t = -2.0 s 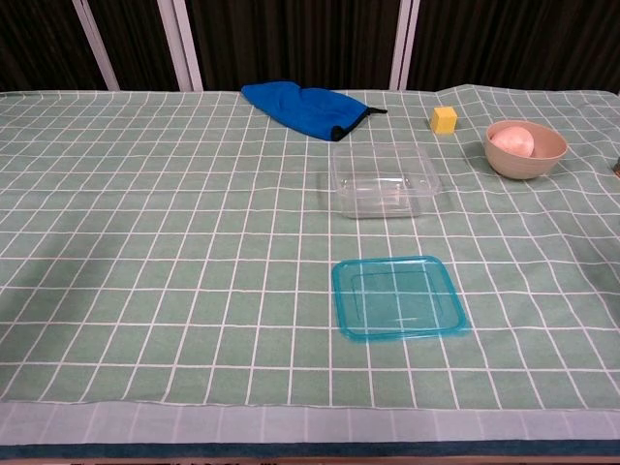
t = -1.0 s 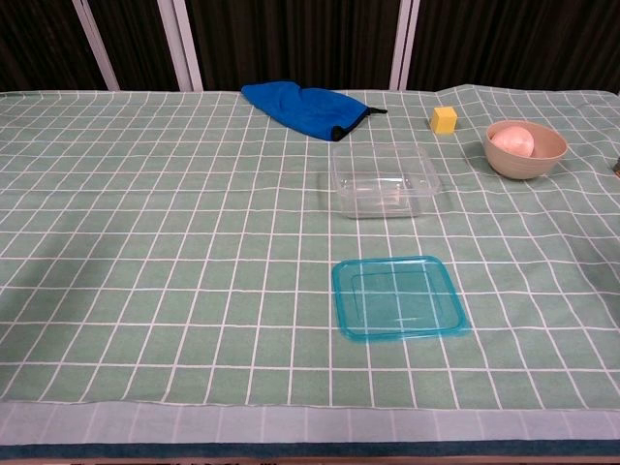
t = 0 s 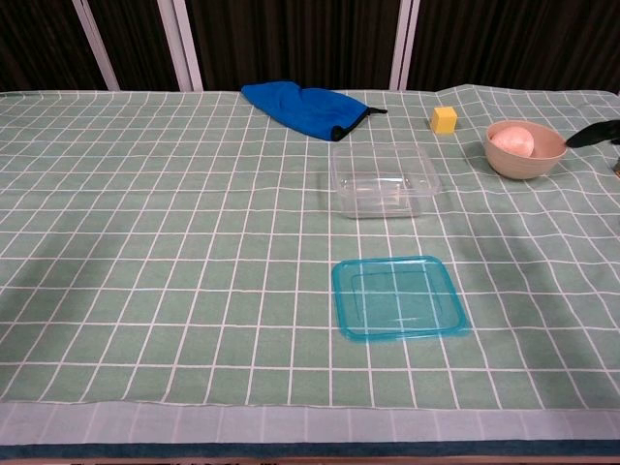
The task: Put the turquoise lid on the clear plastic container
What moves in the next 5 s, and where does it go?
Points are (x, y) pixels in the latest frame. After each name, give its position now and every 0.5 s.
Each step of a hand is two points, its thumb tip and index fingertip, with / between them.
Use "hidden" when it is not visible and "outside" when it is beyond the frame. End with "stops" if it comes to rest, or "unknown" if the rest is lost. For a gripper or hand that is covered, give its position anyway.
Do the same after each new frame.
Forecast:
five-fingered robot hand: (618, 266)/(567, 144) (487, 335)/(425, 225) (440, 333)/(396, 229) (431, 341)/(389, 236) (418, 346)/(378, 241) (408, 348)/(369, 244) (405, 346)/(366, 243) stops

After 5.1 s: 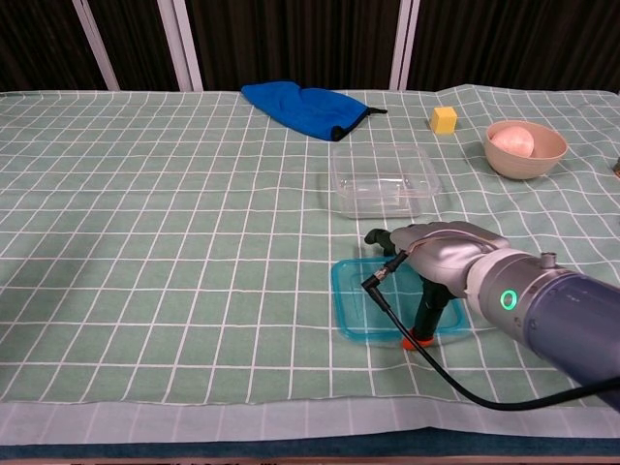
turquoise lid: (398, 296) (397, 294) (395, 294) (395, 293) (396, 289) (397, 268) (404, 215) (399, 149) (386, 139) (383, 145) (385, 153)
five-fingered robot hand: (403, 346)/(367, 242) (402, 343)/(366, 241) (398, 341)/(365, 240) (399, 339)/(366, 239) (400, 334)/(367, 233) (401, 313)/(369, 210) (408, 261)/(376, 155) (402, 191)/(369, 96) (387, 174)/(359, 93) (384, 176)/(361, 103) (387, 182)/(365, 112)

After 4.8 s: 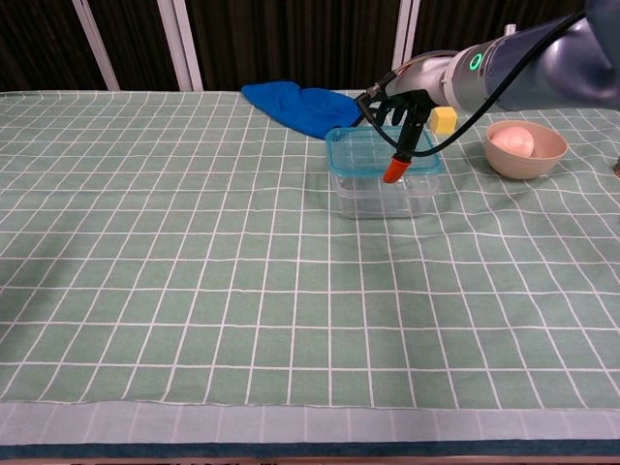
turquoise lid: (384, 151) (386, 155) (388, 159) (388, 162) (388, 164) (387, 167) stops
five-fingered robot hand: (386, 180)/(364, 110) (389, 184)/(367, 115) (392, 189)/(370, 120) (392, 191)/(371, 122) (392, 193)/(370, 125) (389, 196)/(368, 127) (388, 198)/(367, 129) (387, 199)/(366, 130) (391, 199)/(368, 129) (395, 201)/(370, 128) (400, 197)/(373, 121)

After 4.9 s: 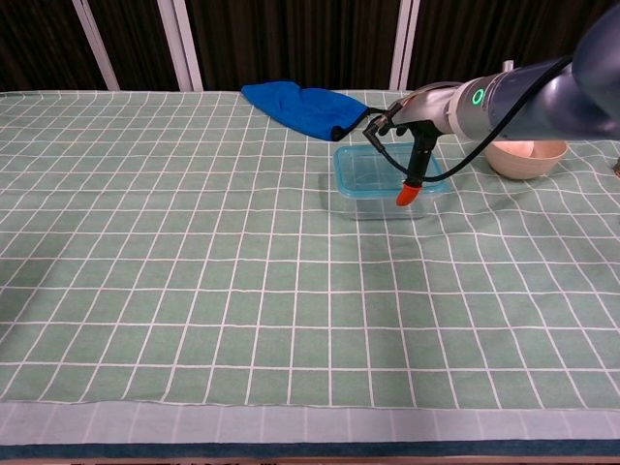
five-fingered robot hand: (399, 203)/(372, 128) (401, 170)/(376, 94) (402, 155)/(392, 124) (399, 141)/(394, 131) (395, 132)/(395, 129) (395, 139)/(395, 135) (400, 149)/(398, 144) (403, 156)/(400, 149) (402, 158)/(401, 152) (404, 158)/(402, 152) (412, 147)/(411, 142)

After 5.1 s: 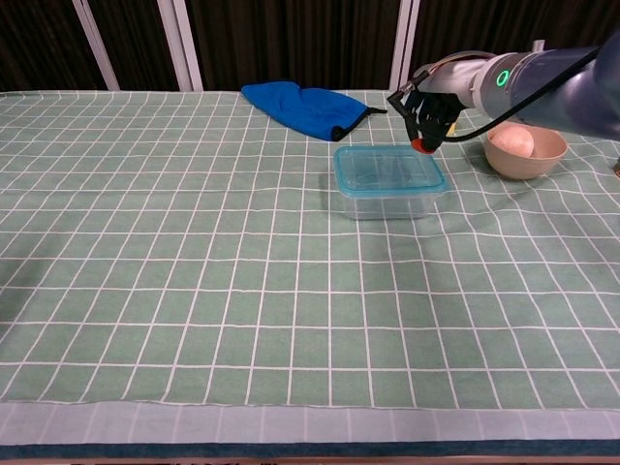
turquoise lid: (389, 171) (389, 171) (388, 171) (387, 171) (388, 168) (391, 166) (389, 165) (381, 164) (378, 162) stops
clear plastic container: (388, 182) (388, 182) (387, 182) (386, 181) (387, 177) (388, 174) (387, 173) (379, 172) stops
five-fingered robot hand: (414, 144)/(414, 139) (445, 176)/(443, 172) (432, 189)/(430, 183) (429, 190)/(427, 184) (424, 191)/(421, 185) (423, 195)/(421, 189) (419, 195)/(418, 189) (406, 190)/(405, 184) (409, 170)/(396, 118) (470, 124)/(442, 32) outside

